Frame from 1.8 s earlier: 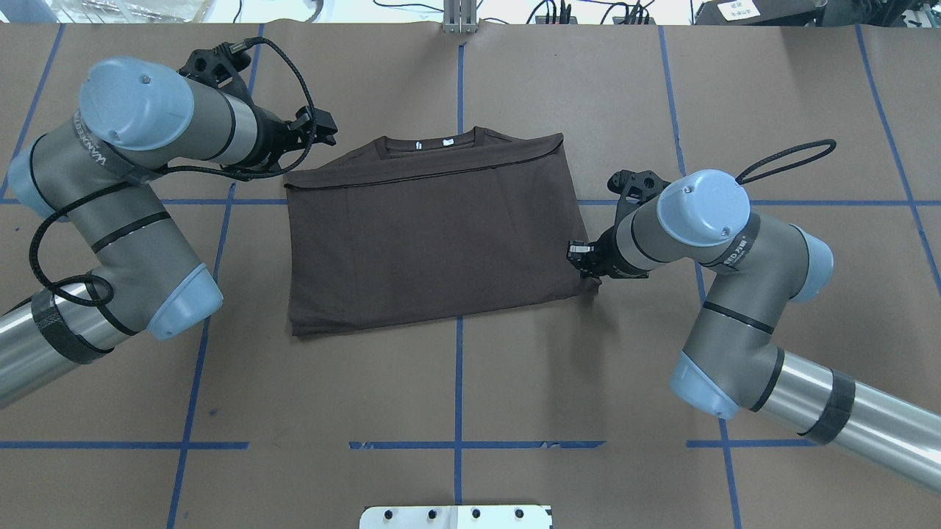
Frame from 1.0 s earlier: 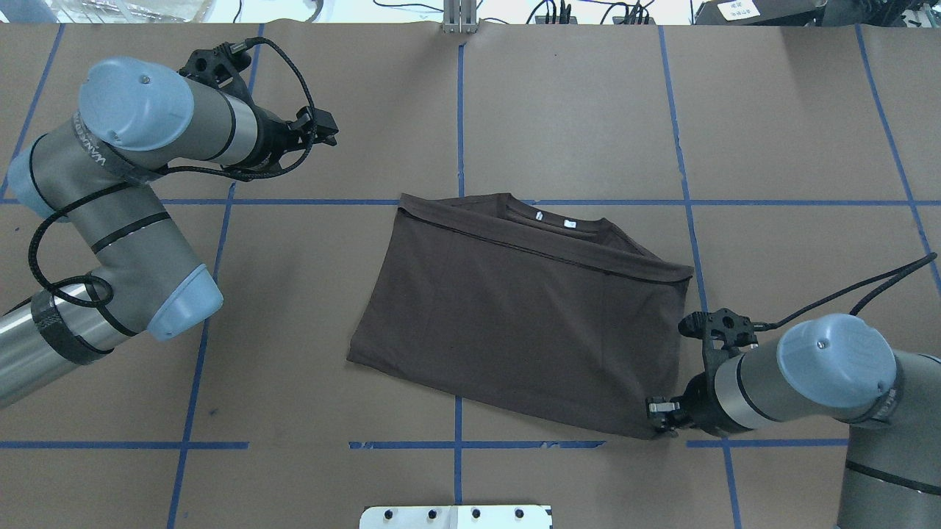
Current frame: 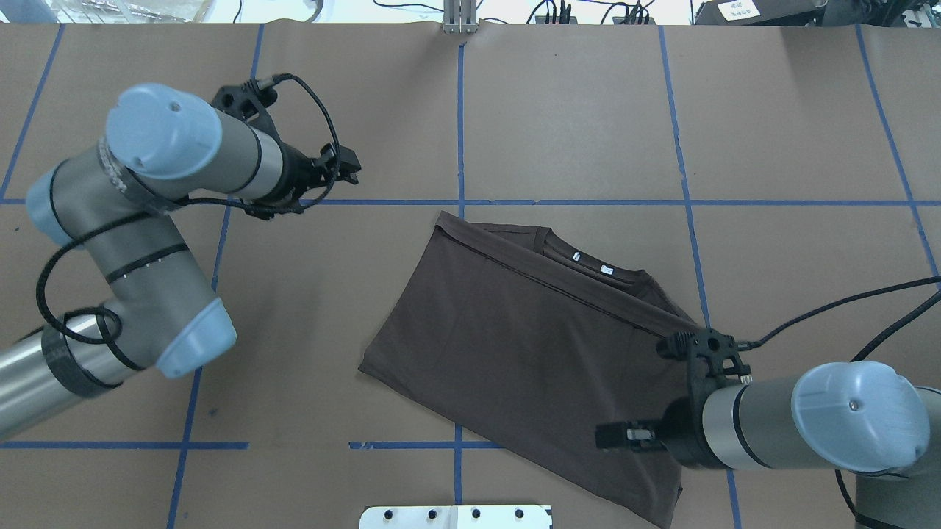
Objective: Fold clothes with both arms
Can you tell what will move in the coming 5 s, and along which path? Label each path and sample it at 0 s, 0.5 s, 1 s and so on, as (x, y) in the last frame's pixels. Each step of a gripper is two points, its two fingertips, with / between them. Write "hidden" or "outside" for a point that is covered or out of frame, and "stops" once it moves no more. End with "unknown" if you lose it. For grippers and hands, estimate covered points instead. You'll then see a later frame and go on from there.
dark brown T-shirt: (550, 356) (550, 356) (550, 356) (550, 356) (551, 356) (523, 346) (460, 302) (447, 267) (445, 259) stops
robot's left gripper: (303, 207)/(353, 181) (334, 319)/(382, 287) (345, 373)/(389, 344) (357, 373)/(382, 356) (371, 364)/(373, 363) (349, 315)/(351, 314) (319, 205)/(320, 204) (357, 130)/(358, 130) (384, 111)/(386, 110) (368, 98)/(398, 90) (334, 108)/(386, 98)
robot's right gripper: (602, 441)/(650, 441) (570, 366)/(627, 371) (563, 351)/(621, 357) (560, 348)/(618, 354) (561, 348)/(618, 354) (565, 348)/(622, 354) (565, 349)/(622, 355) (565, 350)/(622, 356) (562, 352)/(620, 358) (562, 358)/(620, 363) (540, 354)/(602, 358)

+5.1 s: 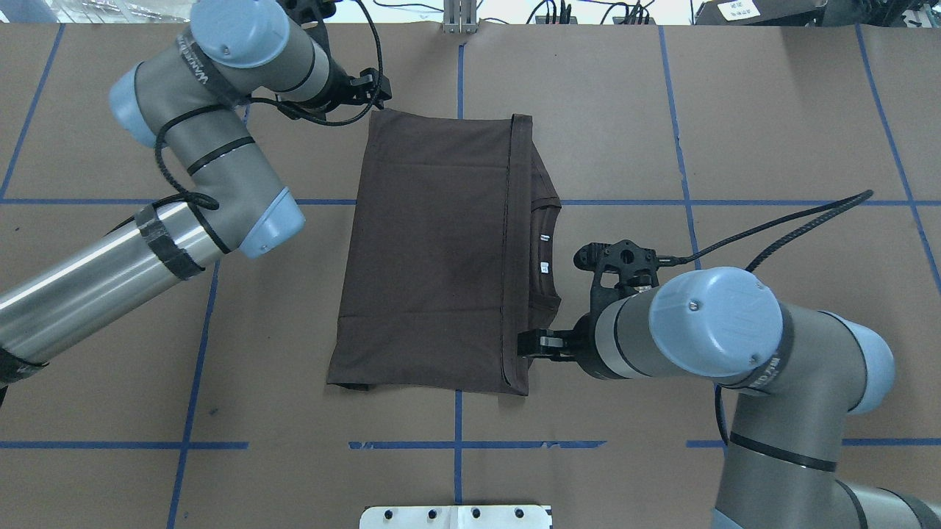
robot's left gripper: (326, 115)/(379, 104) (281, 153)/(336, 143) (276, 165)/(331, 155) (277, 166)/(332, 156) (277, 167)/(332, 156) (281, 168)/(336, 157) (284, 170)/(339, 159) (288, 175)/(343, 164) (301, 219)/(354, 202) (321, 321)/(371, 294) (315, 360)/(363, 330)
robot's right gripper: (532, 351)/(594, 355) (492, 341)/(553, 342) (480, 360)/(538, 356) (493, 378)/(549, 371) (503, 383)/(558, 375) (510, 380)/(565, 372) (537, 366)/(592, 359) (578, 360)/(636, 350) (546, 331)/(608, 323) (526, 320)/(590, 315) (523, 317)/(587, 313)

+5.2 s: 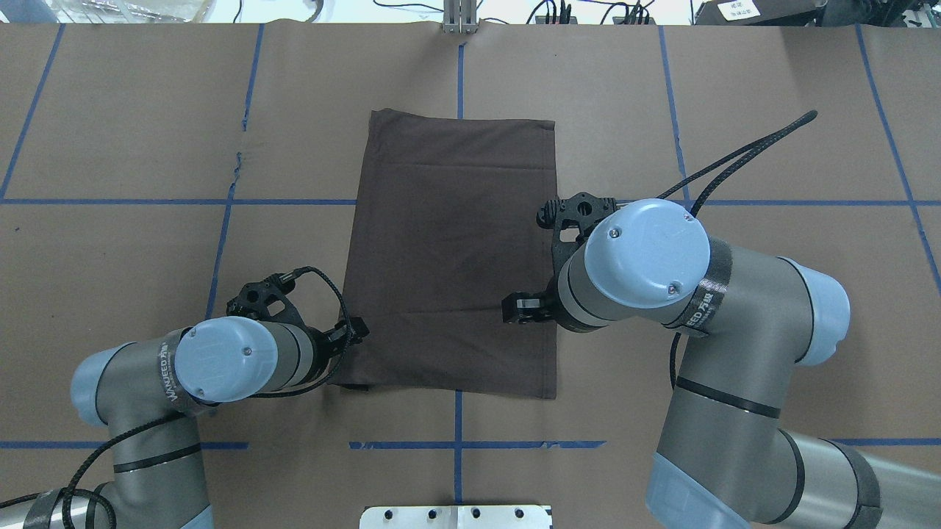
robot's left gripper: (309, 367)/(356, 337) (319, 377)/(361, 352) (335, 372)/(353, 361) (337, 378)/(353, 369) (347, 381)/(349, 380) (354, 381)/(356, 380) stops
robot's right gripper: (523, 317)/(587, 313) (524, 315)/(588, 311) (523, 316)/(588, 313) (523, 319)/(587, 315) (521, 319)/(586, 320) (501, 340)/(561, 363) (501, 334)/(548, 372) (500, 346)/(543, 384) (502, 365)/(545, 402) stops

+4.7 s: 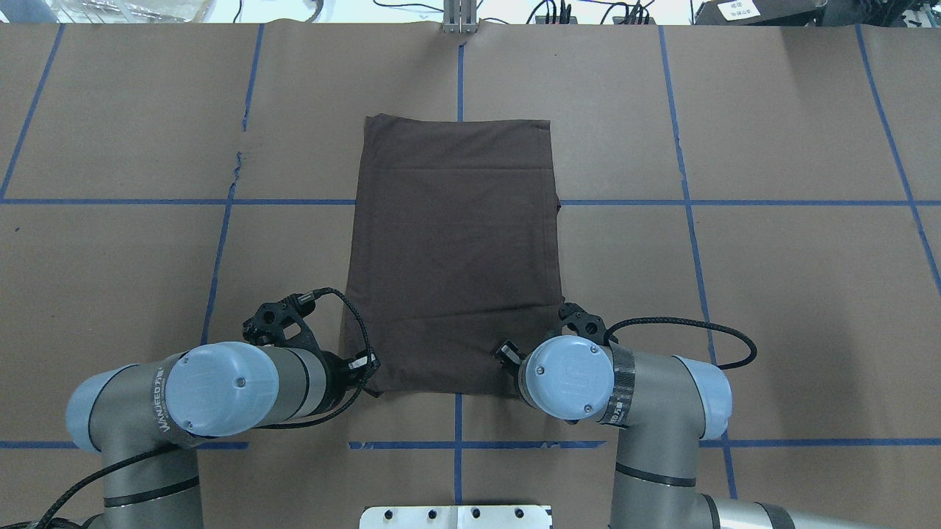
dark brown T-shirt: (454, 257) (454, 257) (454, 257) (454, 257) (454, 257) (453, 270) (451, 292) (446, 311) (441, 294) (441, 266) (440, 257)
robot's left gripper: (359, 379)/(362, 377) (359, 378)/(362, 377) (359, 378)/(361, 377) (359, 378)/(361, 377) (359, 378)/(361, 377) (358, 377)/(361, 376) (358, 389)/(361, 388) (361, 447)/(364, 446) (375, 364)/(378, 362) (366, 238)/(368, 237) (355, 219)/(357, 217)
robot's right gripper: (510, 363)/(552, 400) (510, 368)/(551, 404) (509, 369)/(548, 404) (512, 365)/(542, 393) (516, 368)/(527, 378) (517, 369)/(518, 370) (523, 384)/(524, 385) (521, 406)/(522, 407) (524, 333)/(525, 333) (501, 234)/(502, 235) (494, 200)/(495, 201)

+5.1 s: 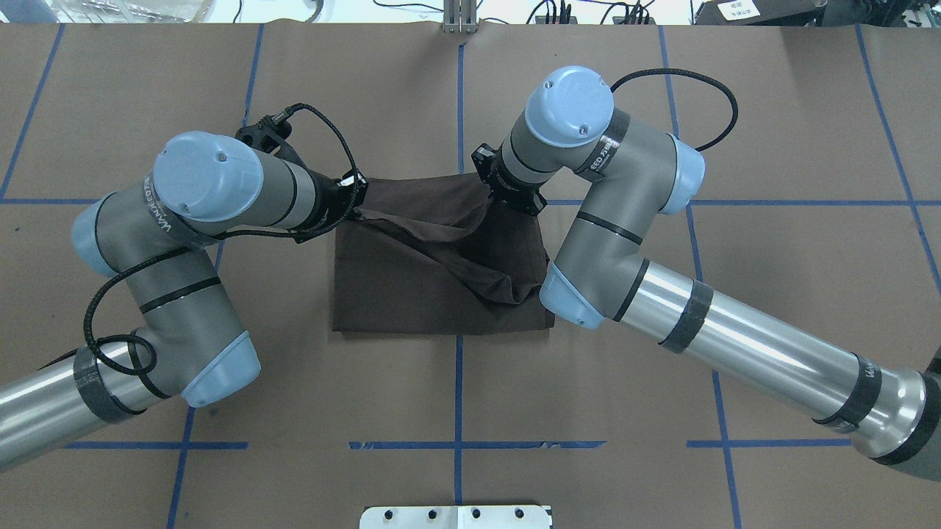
dark brown T-shirt: (440, 256) (438, 243) (437, 230) (435, 218) stops
robot's left gripper: (354, 214)/(356, 212) (334, 145)/(342, 138) (301, 128)/(339, 102) (303, 137)/(346, 109) stops
robot's right gripper: (494, 196)/(495, 197) (507, 149)/(509, 151) (520, 101)/(553, 126) (486, 136)/(532, 162) (479, 188)/(528, 205) (479, 199)/(526, 214) (484, 197)/(522, 210) (487, 203)/(515, 213) (487, 209)/(511, 217) (485, 213)/(509, 221) (495, 217)/(498, 218)

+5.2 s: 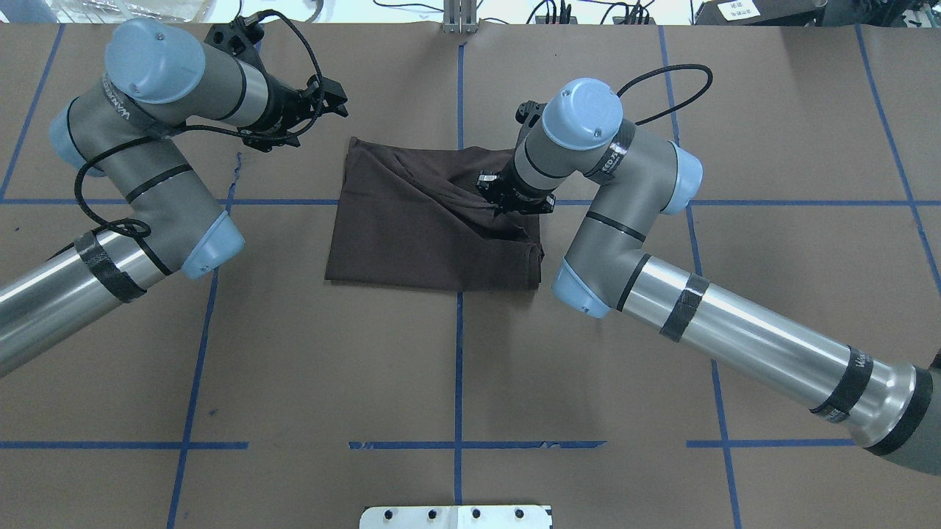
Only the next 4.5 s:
dark brown T-shirt: (435, 217) (437, 217) (449, 209) (459, 203) stops
robot's left gripper: (298, 139)/(343, 112) (298, 139)/(343, 112) (297, 134)/(342, 106) (293, 128)/(338, 100) (219, 94)/(269, 74) outside/(50, 41) outside outside outside outside
robot's right gripper: (498, 212)/(499, 212) (509, 182)/(509, 182) (533, 147)/(533, 147) (534, 131)/(551, 138) (636, 92)/(684, 105) (868, 112)/(919, 111) outside outside outside outside

